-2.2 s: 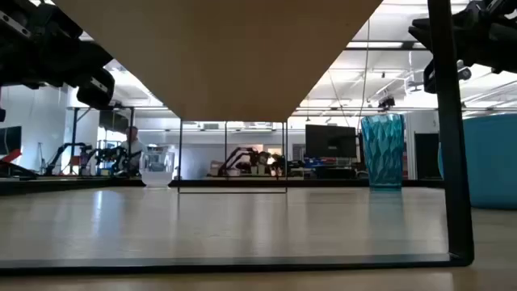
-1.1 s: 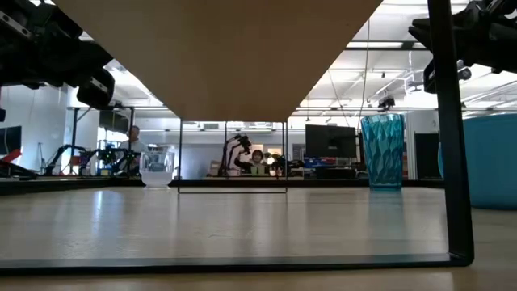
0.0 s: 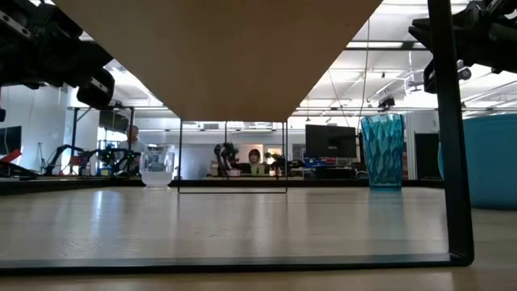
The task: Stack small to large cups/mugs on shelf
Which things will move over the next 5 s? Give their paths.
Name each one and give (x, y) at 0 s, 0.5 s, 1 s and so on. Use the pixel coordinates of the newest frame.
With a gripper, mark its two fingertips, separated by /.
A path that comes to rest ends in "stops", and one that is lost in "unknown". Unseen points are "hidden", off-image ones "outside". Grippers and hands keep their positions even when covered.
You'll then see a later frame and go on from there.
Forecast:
left gripper: (112, 58)/(107, 50) (109, 54)/(104, 46) (107, 34)/(101, 27) (105, 10)/(99, 3) (107, 12)/(101, 4) (111, 12)/(104, 5) (112, 9)/(105, 3) (112, 7)/(105, 2) (112, 8)/(106, 2) (113, 8)/(106, 2) (117, 12)/(110, 6)
right gripper: (409, 30)/(413, 22) (409, 26)/(414, 18) outside outside outside outside (403, 46)/(401, 31) (408, 71)/(406, 61) (401, 86)/(397, 80) (393, 102)/(389, 100) (385, 108)/(386, 106)

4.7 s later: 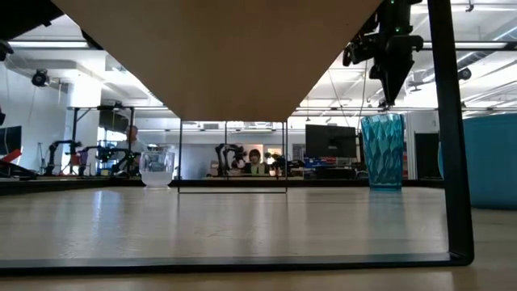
left gripper: (114, 9)/(107, 3) (119, 15)/(112, 7) (119, 15)/(112, 7) (119, 15)/(112, 7) (119, 15)/(112, 7) (119, 15)/(112, 7) (119, 15)/(112, 7) (119, 15)/(112, 7) (119, 15)/(113, 8) (121, 18)/(115, 10) (124, 21)/(117, 14)
right gripper: (392, 105)/(388, 103) (380, 111)/(385, 107) (378, 118)/(383, 113) (373, 124)/(377, 120) (375, 129)/(377, 127) outside outside outside outside outside outside

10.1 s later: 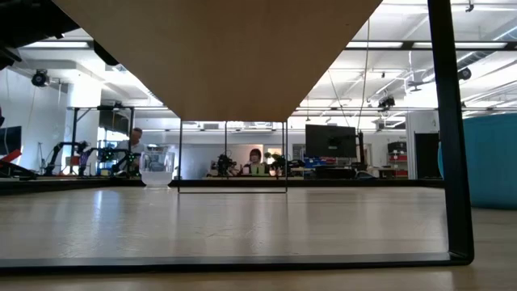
large blue mug: (496, 161) (496, 161) (496, 161) (494, 154) (483, 157) (482, 161) (482, 161) (482, 161) (482, 161) (456, 154) (437, 143)
right gripper: outside (437, 62)/(448, 58) (486, 114)/(502, 110) (483, 129)/(501, 124) (470, 116)/(486, 110) (460, 97)/(472, 90) (464, 100)/(476, 95) (451, 113)/(466, 109) (444, 125)/(459, 122) (442, 120)/(452, 118) (436, 108)/(444, 106)

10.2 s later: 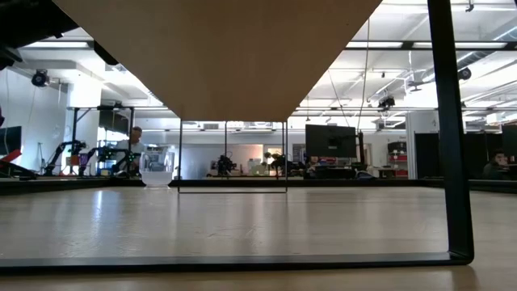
left gripper: (124, 22)/(117, 15) (124, 23)/(118, 16) (126, 26)/(119, 18) (125, 26)/(118, 20) (124, 25)/(115, 20) (131, 49)/(122, 47) (143, 85)/(134, 86) (152, 115)/(144, 115) (161, 144)/(155, 145) (159, 159)/(153, 160) (157, 160)/(153, 161)

